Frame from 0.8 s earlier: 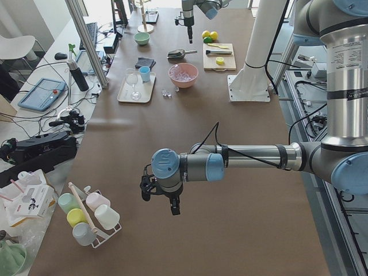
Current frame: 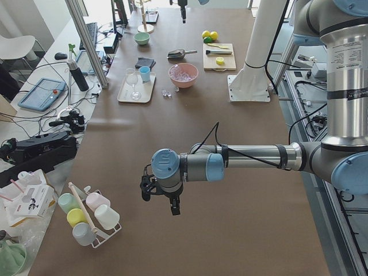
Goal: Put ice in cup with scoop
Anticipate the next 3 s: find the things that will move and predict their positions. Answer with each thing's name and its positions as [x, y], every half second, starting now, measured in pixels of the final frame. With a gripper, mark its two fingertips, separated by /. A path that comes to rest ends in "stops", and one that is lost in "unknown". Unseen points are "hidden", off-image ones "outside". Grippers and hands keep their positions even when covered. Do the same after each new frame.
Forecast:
robot's right gripper: [184, 19]/[182, 14] [185, 6]/[183, 1] [190, 5]/outside [189, 5]/[189, 0] stops

